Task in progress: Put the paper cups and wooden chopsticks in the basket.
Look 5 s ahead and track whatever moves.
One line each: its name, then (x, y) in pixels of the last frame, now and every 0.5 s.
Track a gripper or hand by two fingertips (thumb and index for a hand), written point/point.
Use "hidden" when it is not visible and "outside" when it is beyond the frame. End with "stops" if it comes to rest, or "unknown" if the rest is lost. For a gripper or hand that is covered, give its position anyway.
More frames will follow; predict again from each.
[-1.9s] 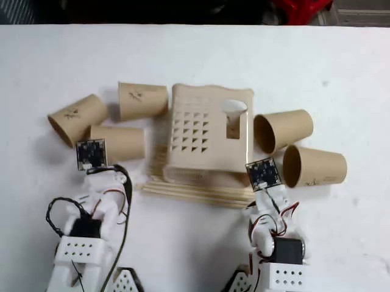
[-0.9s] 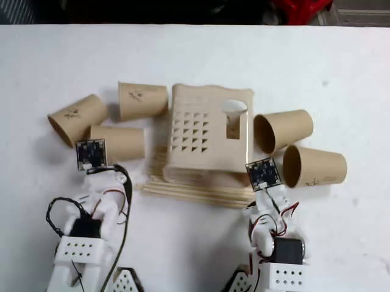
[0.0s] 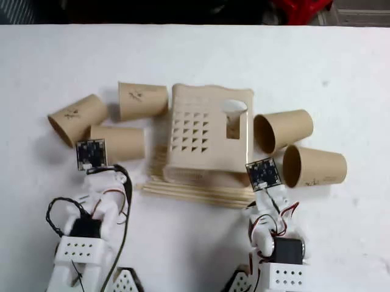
beige plastic basket: (210, 134) (210, 134) (210, 134) (210, 134) (210, 134) (210, 134) (211, 134) (213, 134) (214, 134) (210, 113) (205, 92)
right gripper: (258, 203)/(266, 201) (258, 203)/(266, 201) (258, 203)/(266, 201) (256, 200)/(263, 197) (273, 187)/(282, 185) (251, 132)/(268, 126) (243, 117)/(260, 110) (241, 115)/(257, 109) (239, 112)/(253, 108) (241, 88)/(253, 85) (243, 65)/(253, 63)

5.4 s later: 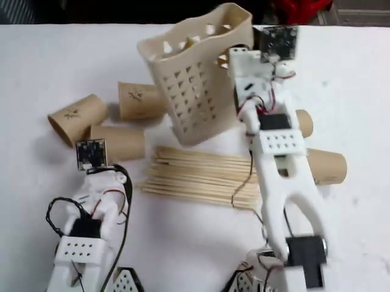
beige plastic basket: (200, 75) (199, 73) (203, 91) (209, 100) (211, 104) (214, 108) (214, 111) (212, 114) (211, 115) (213, 116) (216, 108)
wooden chopstick: (207, 173) (207, 173) (207, 173) (207, 173) (207, 173) (207, 173) (207, 170) (207, 167) (207, 164) (207, 164) (206, 161)
wooden chopstick: (208, 178) (208, 178) (208, 178) (208, 178) (208, 178) (208, 178) (209, 177) (209, 174) (209, 172) stops
left gripper: (110, 193)/(102, 194) (110, 193)/(102, 194) (110, 193)/(102, 194) (112, 194)/(104, 194) (116, 194)/(109, 194) (121, 194)/(113, 194) (114, 176)/(105, 175) (101, 145)/(89, 144) (121, 117)/(102, 116) (168, 103)/(144, 102) (178, 101)/(163, 100)
right gripper: (244, 46)/(253, 45) (236, 44)/(246, 42) (238, 68)/(248, 65) (241, 89)/(250, 87) (241, 94)/(250, 92) (240, 99)/(249, 97) (239, 101)/(249, 99) (238, 101)/(247, 99) (238, 101)/(247, 100) (240, 102)/(249, 101) (244, 102)/(255, 100)
human hand: outside (241, 288)/(253, 270) (241, 291)/(257, 285) outside outside outside outside outside outside outside outside

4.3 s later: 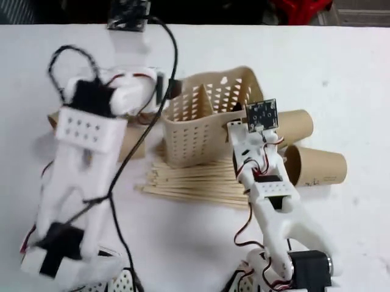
beige plastic basket: (212, 116) (215, 115) (219, 90) (218, 83) (222, 87) (229, 92) (232, 94) stops
brown paper cup: (283, 130) (283, 130) (286, 129) (287, 128) (288, 131) (290, 135) (292, 138) stops
brown paper cup: (314, 167) (314, 167) (314, 167) (314, 167) (315, 170) (316, 174) (317, 178) stops
wooden chopstick: (207, 164) (207, 163) (205, 155) (205, 153) (205, 154) stops
left gripper: (163, 103)/(135, 102) (175, 103)/(156, 102) (179, 92)/(170, 92) (178, 90)/(171, 89) (169, 87)/(157, 85) (159, 84)/(141, 79) (127, 78)/(107, 74) (111, 81)/(97, 79) (89, 122)/(79, 117) (106, 184)/(99, 181) (101, 188)/(94, 185)
right gripper: (238, 102)/(247, 100) (242, 102)/(251, 101) (247, 101)/(263, 98) (261, 118)/(273, 116) (273, 130)/(283, 129) (283, 141)/(292, 140) (289, 152)/(297, 150) (296, 146)/(304, 144) (253, 157)/(261, 151) (193, 172)/(197, 155) (192, 172)/(196, 155)

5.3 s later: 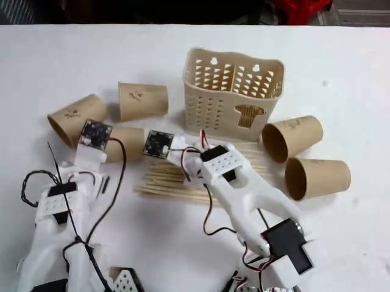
wooden chopstick: (206, 156) (206, 157) (206, 157) (206, 159) (206, 160) (205, 157) (206, 151) (210, 131) hidden (254, 49) (265, 42)
wooden chopstick: (210, 168) (210, 167) (210, 167) (210, 165) (209, 163) (208, 160) (209, 153) (213, 133) hidden (255, 49) (262, 42)
right gripper: (191, 173)/(196, 155) (189, 173)/(192, 156) (186, 174)/(189, 158) (184, 172)/(186, 161) (183, 168)/(184, 162) (183, 165)/(184, 159) (184, 154)/(186, 149) (189, 111)/(193, 106) (206, 52)/(212, 48) (244, 9)/(253, 7) (270, 1)/(278, 1)

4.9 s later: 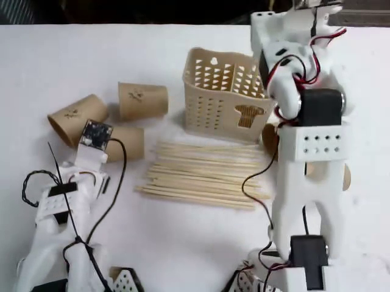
wooden chopstick: (263, 40) (271, 52) (267, 66) (268, 73) (268, 80) (268, 80) (265, 76) (265, 76) (265, 64) (280, 27) (242, 16)
wooden chopstick: (260, 40) (269, 52) (245, 77) (243, 77) stops
right gripper: (268, 0)/(275, 0) (278, 5)/(286, 5) (275, 26)/(296, 24) (289, 49)/(311, 50) (303, 73)/(327, 75) (291, 66)/(313, 73) (280, 61)/(292, 66) (274, 59)/(281, 61) (282, 34)/(289, 36) (295, 6)/(303, 6) (254, 0)/(263, 0)

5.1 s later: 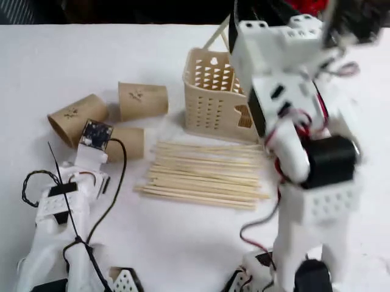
wooden chopstick: (232, 16) (217, 48) (202, 74) (214, 81) (222, 82) stops
wooden chopstick: (240, 78) (240, 78) (240, 78) (240, 78) (240, 78) (240, 78) (240, 78) (242, 78) (248, 77) (259, 77) (270, 76)
right gripper: (243, 0)/(252, 0) (222, 24)/(232, 22) (206, 50)/(227, 43) (207, 72)/(234, 53) (227, 65)/(262, 45) (230, 56)/(269, 39) (221, 48)/(259, 35) (223, 45)/(257, 35) (239, 42)/(266, 34) (265, 34)/(288, 26) (292, 27)/(309, 19)

